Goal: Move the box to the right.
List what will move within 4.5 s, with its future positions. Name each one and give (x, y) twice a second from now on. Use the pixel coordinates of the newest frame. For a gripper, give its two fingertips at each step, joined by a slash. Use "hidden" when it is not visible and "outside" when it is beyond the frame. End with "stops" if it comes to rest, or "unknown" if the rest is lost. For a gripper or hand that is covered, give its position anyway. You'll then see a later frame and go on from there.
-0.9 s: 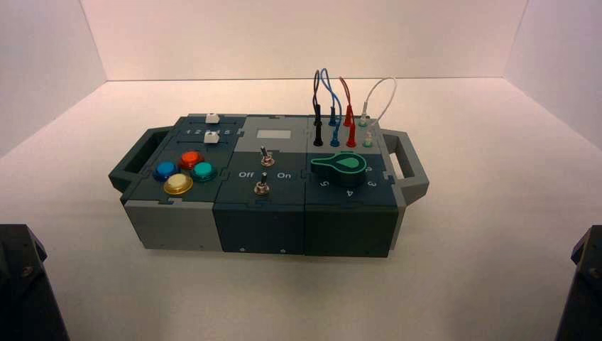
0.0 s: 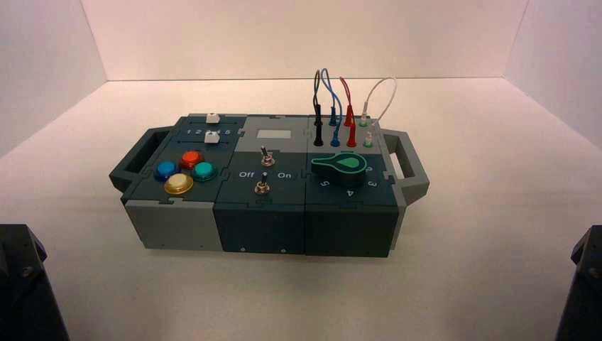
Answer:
control box with buttons and wires: (271, 183) (271, 183) (271, 183) (271, 183) (272, 183) (283, 183) (318, 185) (356, 188) (389, 193) (416, 197)
robot's left gripper: outside outside (105, 116)/(105, 116) (112, 137)/(113, 137) (126, 150)/(126, 150) (135, 155)/(136, 155) (175, 149)/(175, 149) (214, 151)/(214, 151) (238, 153)/(238, 153) (263, 155)/(263, 155)
robot's right gripper: outside outside outside (506, 1)/(506, 1) (511, 26)/(512, 26) (514, 44)/(514, 44) (518, 53)/(518, 53) (519, 56)/(519, 56) stops

